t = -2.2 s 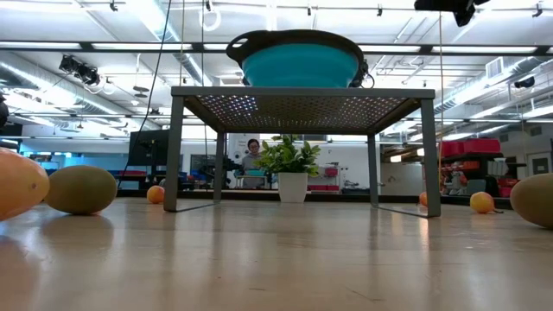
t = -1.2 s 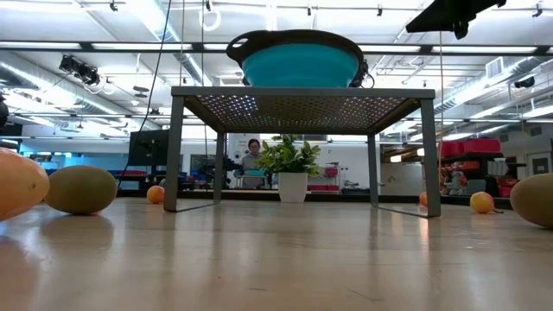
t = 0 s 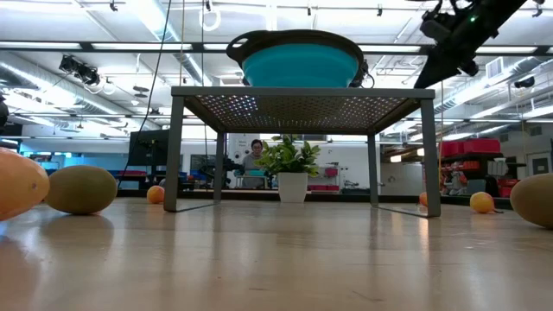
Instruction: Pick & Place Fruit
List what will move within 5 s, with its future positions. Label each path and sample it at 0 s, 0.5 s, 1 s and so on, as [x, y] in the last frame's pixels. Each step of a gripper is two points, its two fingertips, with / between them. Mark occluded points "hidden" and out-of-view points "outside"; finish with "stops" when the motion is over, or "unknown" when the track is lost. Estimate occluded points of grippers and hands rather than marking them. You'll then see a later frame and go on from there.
robot's right gripper: [415, 90]/[416, 91] [418, 109]/[419, 109] [422, 115]/[423, 115] [428, 135]/[433, 136] [427, 143]/[443, 146] [425, 156]/[444, 158] [422, 179]/[442, 181] [413, 177]/[433, 178] [413, 183]/[433, 183] [413, 197]/[433, 195] [415, 202]/[434, 201]

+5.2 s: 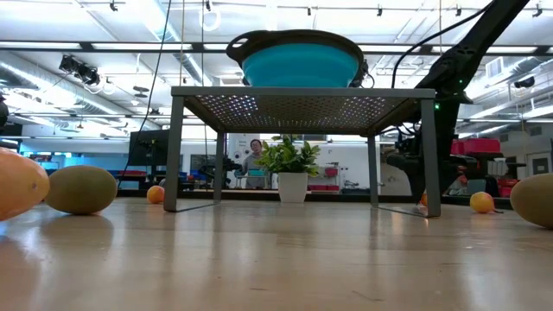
small orange peach: [427, 200] [428, 200] [428, 197] [426, 181] [423, 164] [414, 144] [406, 130] hidden [378, 65] [374, 47] [370, 32]
robot's right gripper: [416, 202]/[432, 201] [420, 202]/[432, 201] [421, 202]/[433, 201] [415, 182]/[427, 182] [413, 165]/[424, 166] [406, 141]/[416, 143] [392, 124]/[400, 127] [382, 99]/[389, 104] [370, 61]/[376, 69] [367, 43]/[372, 51] [363, 30]/[367, 40]

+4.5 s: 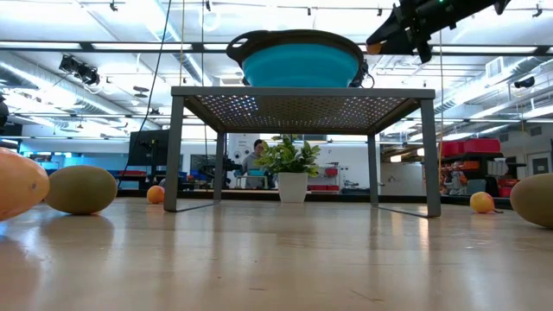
small orange peach: [374, 47] [370, 32] [359, 26] [347, 21] [334, 16] hidden hidden hidden hidden hidden hidden
robot's right gripper: [367, 43]/[372, 51] [363, 30]/[367, 40] [362, 7]/[363, 20] outside [329, 6]/[331, 19] [312, 31]/[315, 42] [306, 41]/[309, 53] stops

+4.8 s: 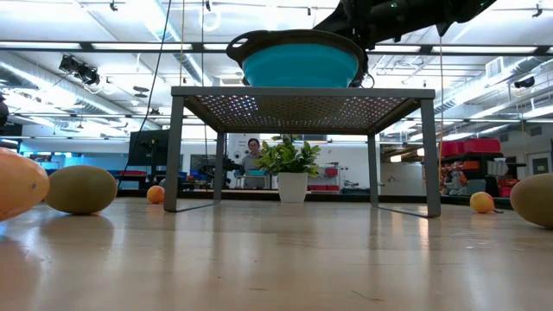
robot's left gripper: outside outside outside outside outside outside outside outside outside [174, 10]/[174, 9] [151, 67]/[151, 67]
robot's right gripper: [305, 38]/[309, 54] [306, 41]/[308, 51] [307, 43]/[308, 49] [307, 44]/[308, 47] [312, 33]/[312, 34] outside outside outside outside outside outside

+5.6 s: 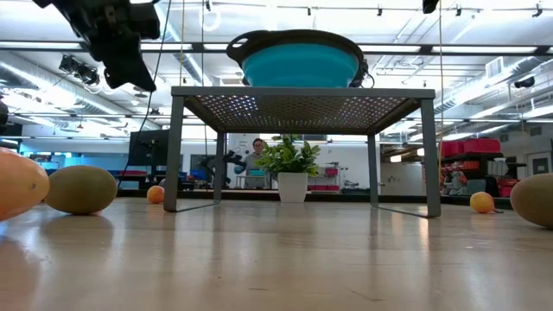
robot's left gripper: [154, 90]/[154, 90] [161, 113]/[161, 113] [162, 118]/[162, 116] [152, 128]/[159, 117] [146, 131]/[144, 124] [147, 149]/[143, 148] [162, 165]/[156, 167] [170, 173]/[163, 178] [170, 178]/[162, 183] [164, 194]/[155, 199] [163, 194]/[154, 200]

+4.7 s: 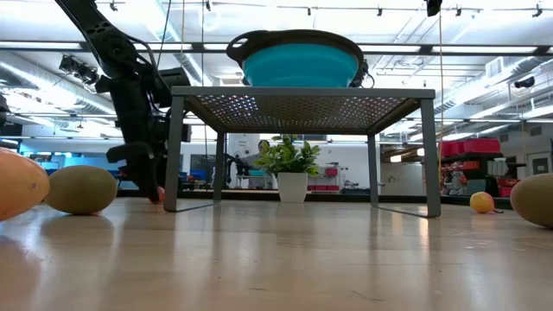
small orange fruit: [156, 194] [156, 194] [156, 194] [156, 192] [152, 178] [153, 159] [152, 143] [147, 139] [147, 131] [162, 98] [181, 60]
robot's left gripper: [164, 194]/[155, 199] [162, 195]/[154, 199] [160, 195]/[155, 199] [158, 194]/[153, 197] [155, 180]/[150, 182] [152, 174]/[149, 174] [156, 143]/[154, 141] [150, 142]/[149, 139] [148, 137]/[146, 133] [171, 99]/[169, 93] [190, 56]/[189, 48]

